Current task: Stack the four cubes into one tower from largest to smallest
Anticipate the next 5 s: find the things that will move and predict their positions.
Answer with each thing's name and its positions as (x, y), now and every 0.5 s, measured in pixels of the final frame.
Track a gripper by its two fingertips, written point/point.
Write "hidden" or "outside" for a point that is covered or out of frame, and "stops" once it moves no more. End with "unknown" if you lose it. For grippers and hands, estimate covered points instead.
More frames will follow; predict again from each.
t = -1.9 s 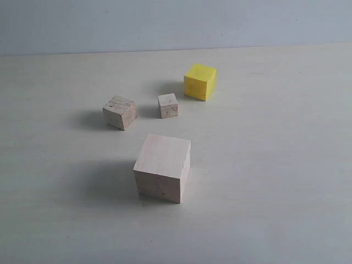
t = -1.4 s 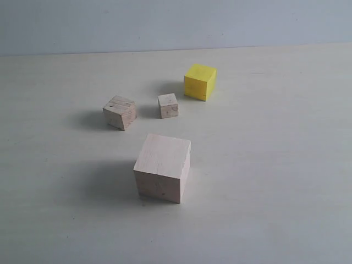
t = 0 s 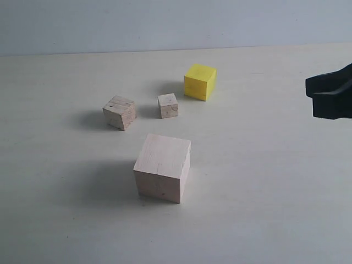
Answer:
large wooden cube: (163, 168) (163, 168) (163, 168) (163, 168) (163, 168) (162, 160) (163, 148) (171, 135) stops
robot's left gripper: outside outside outside outside (26, 140)/(27, 140) (29, 143)/(30, 143) stops
robot's right gripper: (306, 90)/(306, 89) (306, 74)/(306, 74) (298, 75)/(298, 75) (231, 96)/(231, 96) (152, 204)/(152, 204) (163, 189)/(163, 189) (160, 160)/(160, 160) (174, 146)/(174, 146) (175, 157)/(175, 156) (168, 168)/(168, 167) (160, 147)/(160, 147)

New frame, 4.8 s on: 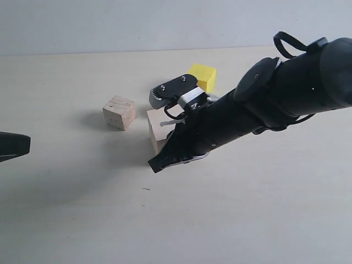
robot's left gripper: (30, 144)/(30, 144) (29, 143)/(30, 144) (29, 144)/(30, 144) (29, 144)/(30, 144) (29, 144)/(30, 144) (30, 144)/(30, 145) (34, 150)/(34, 150) (34, 151)/(34, 151) (33, 153)/(34, 154) (35, 166)/(35, 166) (34, 167)/(35, 167)
robot's right gripper: (163, 157)/(164, 157) (153, 138)/(153, 138) (164, 148)/(164, 148) (170, 148)/(170, 148) (175, 146)/(175, 146) (175, 132)/(175, 131) (247, 4)/(247, 4) (210, 60)/(224, 51) (190, 74)/(215, 50) (188, 93)/(207, 69) (194, 96)/(207, 80)

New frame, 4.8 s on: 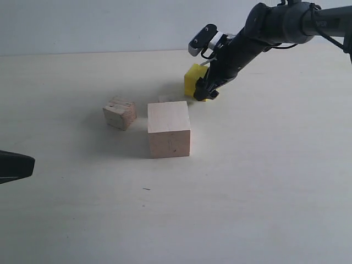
yellow cube: (200, 82) (190, 70) (180, 57) (159, 75) (166, 93) (164, 97) (165, 100) (166, 103) (164, 95) (167, 98) (169, 99)
robot's right gripper: (196, 98)/(214, 76) (198, 97)/(209, 80) (198, 61)/(206, 42) (167, 89)/(166, 66) (171, 107)/(170, 83) (171, 111)/(167, 87) (172, 116)/(168, 92) (171, 116)/(168, 92) (170, 108)/(167, 83) (173, 109)/(171, 85) (173, 113)/(171, 89)

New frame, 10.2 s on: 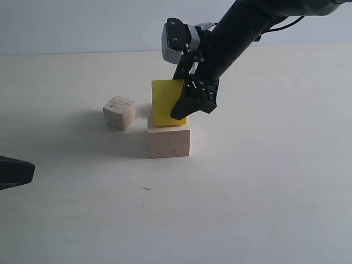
robot's right gripper: (173, 117)/(171, 93) (173, 119)/(171, 91) (170, 116)/(169, 92) (170, 110)/(169, 85) (168, 110)/(166, 85) (172, 116)/(168, 91) (169, 116)/(166, 90) (169, 116)/(165, 90) (169, 115)/(165, 89) (168, 114)/(165, 89) (166, 114)/(164, 86)

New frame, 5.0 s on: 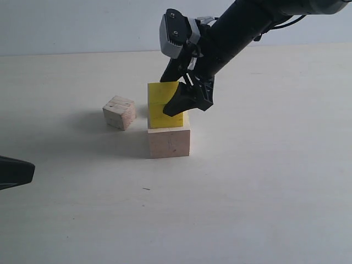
medium wooden cube: (119, 113) (119, 113) (119, 113) (119, 113) (119, 113) (119, 113) (119, 113) (119, 113) (120, 113) (121, 110) (122, 98)
robot's left gripper: (35, 174)/(35, 174) (35, 174)/(35, 174) (35, 174)/(35, 174) (35, 174)/(35, 174) (35, 173)/(35, 173) (41, 149)/(41, 149) (32, 69)/(39, 70) (99, 74)/(125, 86) (106, 95)/(131, 107) (112, 105)/(136, 117) (110, 73)/(130, 84)
robot's right gripper: (166, 114)/(164, 86) (168, 115)/(165, 86) (171, 115)/(168, 86) (171, 113)/(168, 85) (168, 72)/(170, 44) (203, 18)/(203, 18) (271, 48)/(272, 48) (310, 37)/(310, 37) (322, 44)/(322, 44) (325, 45)/(325, 44) (330, 52)/(330, 51)

